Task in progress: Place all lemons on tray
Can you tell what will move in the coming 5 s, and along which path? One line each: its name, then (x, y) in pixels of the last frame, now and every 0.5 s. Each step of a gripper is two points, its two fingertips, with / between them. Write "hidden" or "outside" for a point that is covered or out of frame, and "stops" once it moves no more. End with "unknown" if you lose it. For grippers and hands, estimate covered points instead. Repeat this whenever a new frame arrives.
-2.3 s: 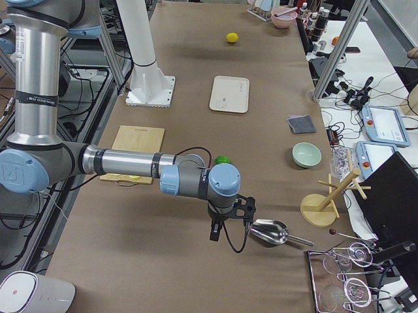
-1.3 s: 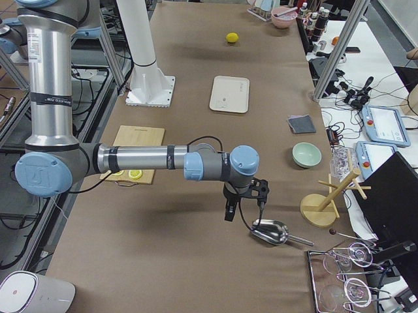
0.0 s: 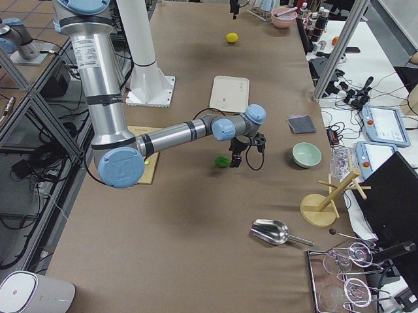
yellow lemon: (232, 38) (232, 38) (232, 38) (232, 38) (232, 38) (232, 38) (232, 37) (232, 36) (233, 35) (238, 36) (243, 36)
green lime: (223, 162) (223, 162) (223, 162) (223, 160) (226, 156) (228, 151) (228, 141) (228, 126) (228, 112) (229, 105) (230, 99)
left gripper: (234, 168)/(236, 162) (230, 168)/(232, 162) (227, 169)/(229, 162) (225, 167)/(227, 161) (228, 162)/(230, 156) (230, 157)/(232, 151) (231, 146)/(233, 141) (230, 132)/(232, 126) (229, 117)/(232, 112) (230, 110)/(233, 105) (231, 104)/(234, 99)
right gripper: (234, 20)/(234, 16) (234, 25)/(234, 22) (233, 31)/(233, 27) (233, 35)/(233, 32) (233, 37)/(233, 33) (234, 38)/(234, 35) (234, 39)/(234, 35) (234, 38)/(234, 34) (234, 37)/(234, 33) (239, 38)/(239, 34) (245, 39)/(245, 34)

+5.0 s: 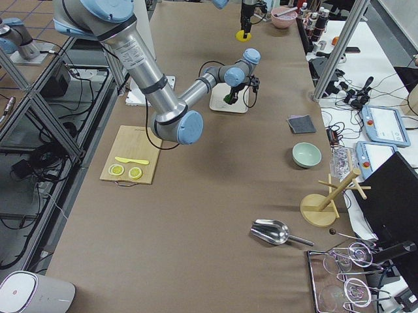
yellow lemon: (243, 36) (234, 51) (224, 66) (218, 77) (219, 80) stops
left gripper: (231, 104)/(234, 99) (236, 106)/(238, 101) (240, 108)/(242, 103) (245, 112)/(247, 108) (251, 121)/(253, 116) (258, 135)/(260, 131) (255, 155)/(257, 151) (247, 180)/(249, 175) (237, 207)/(239, 202) (233, 217)/(235, 212) (232, 216)/(234, 211)
right gripper: (246, 38)/(246, 34) (236, 53)/(236, 48) (227, 68)/(227, 63) (221, 79)/(221, 74) (225, 81)/(225, 77) (238, 72)/(239, 68) (248, 56)/(248, 52) (248, 41)/(249, 38) (242, 28)/(242, 25) (236, 18)/(237, 15) (232, 10)/(232, 7)

